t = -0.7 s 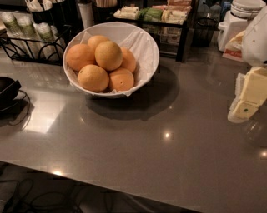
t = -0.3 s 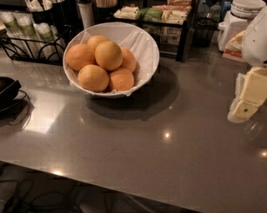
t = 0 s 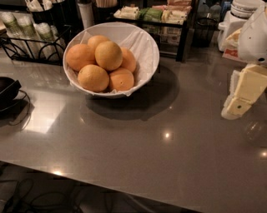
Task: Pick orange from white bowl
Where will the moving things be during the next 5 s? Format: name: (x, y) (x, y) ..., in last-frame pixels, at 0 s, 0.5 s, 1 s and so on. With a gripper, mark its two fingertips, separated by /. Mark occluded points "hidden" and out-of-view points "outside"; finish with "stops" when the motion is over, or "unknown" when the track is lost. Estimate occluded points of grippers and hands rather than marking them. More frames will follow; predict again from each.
robot gripper with cream fingers: (227, 115)/(224, 43) (197, 100)/(196, 31) (186, 94)/(184, 27) (151, 83)/(155, 23) (132, 76)/(138, 21) (123, 72)/(131, 20) (118, 70)/(127, 22) (116, 67)/(124, 29) (112, 65)/(120, 31) (108, 64)/(114, 34) (103, 65)/(106, 40)

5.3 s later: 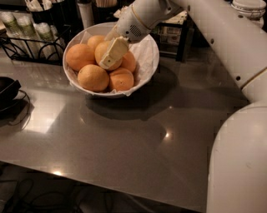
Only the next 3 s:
robot gripper with cream fingers: (103, 66)/(105, 40) (103, 66)/(105, 41) (103, 66)/(105, 41) (102, 65)/(104, 42) (101, 64)/(104, 43) (102, 63)/(104, 42) (103, 61)/(106, 40)

